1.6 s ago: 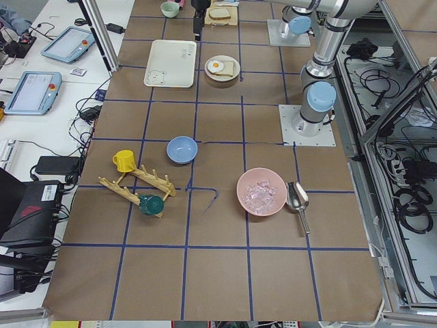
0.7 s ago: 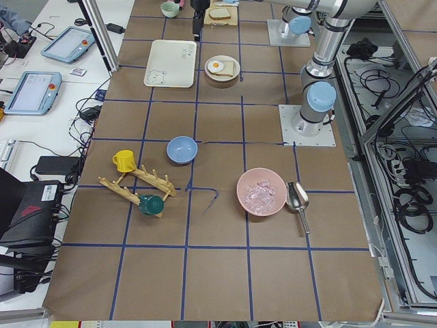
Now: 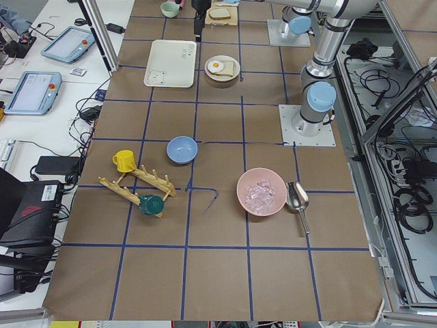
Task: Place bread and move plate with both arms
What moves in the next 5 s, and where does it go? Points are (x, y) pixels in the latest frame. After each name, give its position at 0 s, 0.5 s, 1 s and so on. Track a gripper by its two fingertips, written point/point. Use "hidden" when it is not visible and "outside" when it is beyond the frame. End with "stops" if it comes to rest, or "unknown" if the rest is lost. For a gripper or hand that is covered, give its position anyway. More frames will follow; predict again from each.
robot's right gripper: outside outside outside outside outside outside (213, 6)/outside (212, 13)/(215, 5) (212, 17)/(215, 10) stops

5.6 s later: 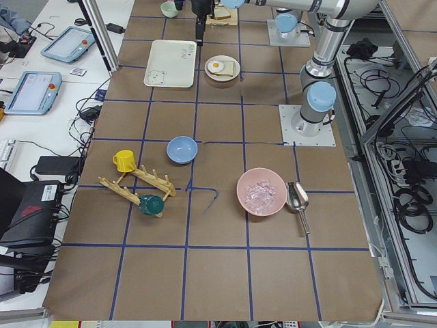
plain bread slice: (221, 13) (221, 12) (221, 11) (219, 8) (217, 15) (215, 29) (217, 39) (220, 48) (223, 57) (221, 62) (219, 65)
robot's right gripper: (213, 18)/(214, 16) (213, 16)/(214, 16) (213, 11)/(213, 10) (211, 4)/(212, 3) (207, 5)/(207, 4) (206, 20)/(206, 19) (208, 38)/(208, 38) (211, 48)/(212, 48) (215, 52)/(215, 51) (214, 55)/(215, 54) (206, 56)/(214, 49)

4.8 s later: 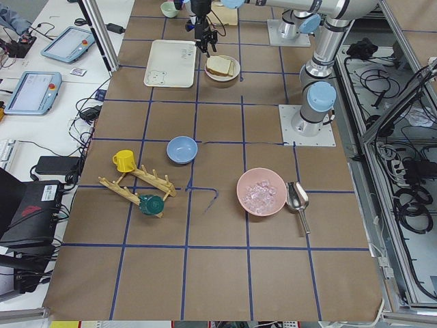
robot's left gripper: (199, 47)/(202, 33) (199, 47)/(201, 33) (199, 46)/(202, 33) (201, 46)/(203, 32) (208, 57)/(208, 43) (214, 75)/(214, 62) (219, 83)/(216, 70) (222, 85)/(220, 73) (224, 86)/(221, 76) (224, 85)/(222, 79) (224, 81)/(224, 80)
robot's right gripper: (211, 58)/(216, 53) (200, 47)/(210, 39) (195, 15)/(202, 8) outside outside stops

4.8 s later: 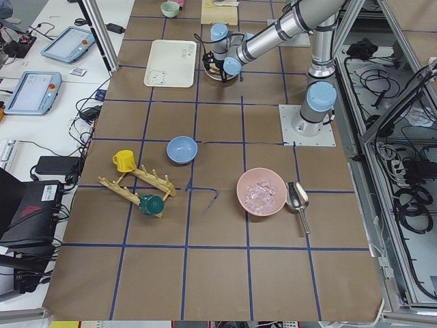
plain bread slice: (219, 65) (217, 63) (214, 61) (212, 57) (211, 56) (203, 54) (187, 51) (172, 48) (167, 51) (167, 56) (167, 57)
round cream plate: (222, 68) (219, 66) (217, 63) (215, 61) (214, 59) (205, 57) (190, 54) (174, 51) (169, 55) (169, 59) (169, 62)
robot's left gripper: (224, 83)/(224, 80) (223, 79)/(223, 79) (219, 75)/(219, 74) (217, 72)/(217, 71) (215, 71)/(215, 70) (203, 57)/(203, 56) (186, 51)/(186, 50) (173, 62)/(173, 61) (171, 70)/(171, 69) (171, 73)/(171, 72) (172, 74)/(171, 73)

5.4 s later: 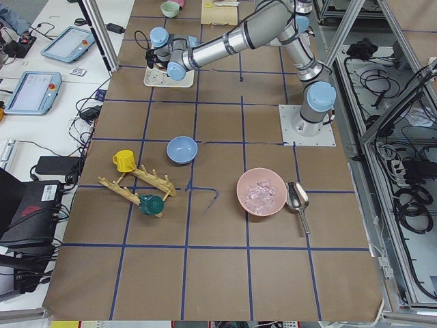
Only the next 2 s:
robot's left gripper: (172, 74)/(172, 74) (172, 77)/(171, 71) (171, 69)/(170, 54) (180, 58)/(182, 44) (198, 44)/(200, 32)

